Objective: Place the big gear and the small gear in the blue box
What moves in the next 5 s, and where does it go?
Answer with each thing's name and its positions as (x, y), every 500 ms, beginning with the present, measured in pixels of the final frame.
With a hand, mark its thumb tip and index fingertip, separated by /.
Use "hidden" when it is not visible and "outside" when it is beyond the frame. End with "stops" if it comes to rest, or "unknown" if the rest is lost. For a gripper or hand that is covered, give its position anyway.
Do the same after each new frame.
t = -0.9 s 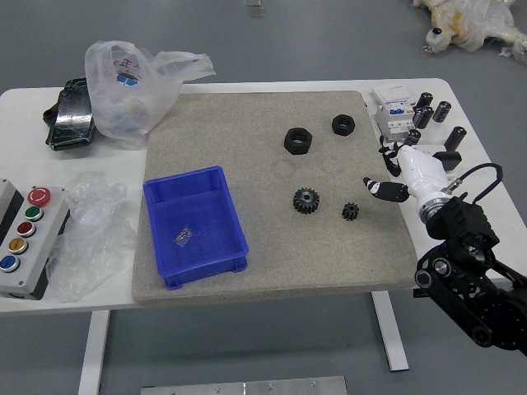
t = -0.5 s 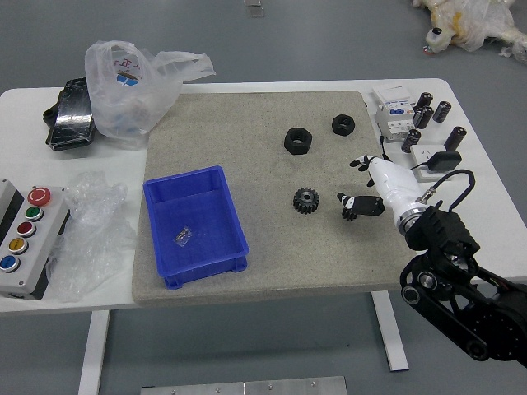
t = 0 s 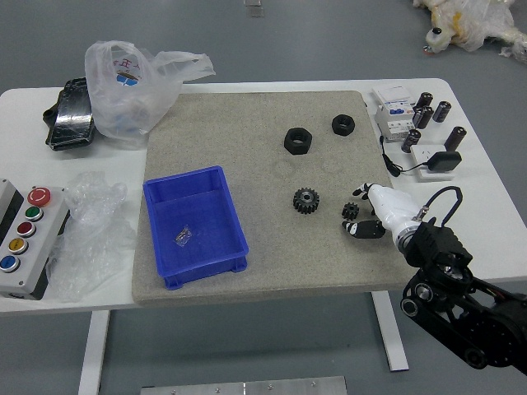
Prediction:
small black gear: (350, 211) (352, 211) (334, 184) (209, 178) (193, 210) (198, 234) (219, 243) stops
big black gear: (306, 201) (306, 201) (306, 201) hidden hidden hidden (306, 201) (306, 201) (306, 201) (308, 199) (228, 180)
white and black robot hand: (343, 224)/(354, 194) (349, 221)/(352, 201) (333, 193)/(333, 174) (210, 186)/(204, 167) (192, 203)/(183, 170) (199, 200)/(194, 152) (271, 176)/(282, 129) (296, 201)/(309, 158) (296, 217)/(304, 182) (304, 211)/(306, 184) (226, 196)/(221, 164)

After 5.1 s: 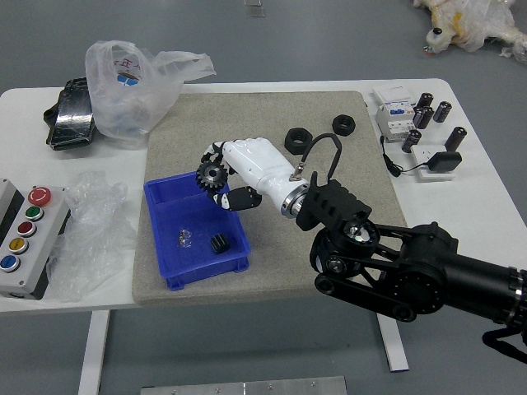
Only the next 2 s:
big black gear: (212, 176) (192, 199) (169, 220) stops
white and black robot hand: (210, 193)/(203, 160) (199, 216)/(182, 179) (195, 199)/(185, 142) (276, 139)/(291, 91) (394, 137)/(375, 112)

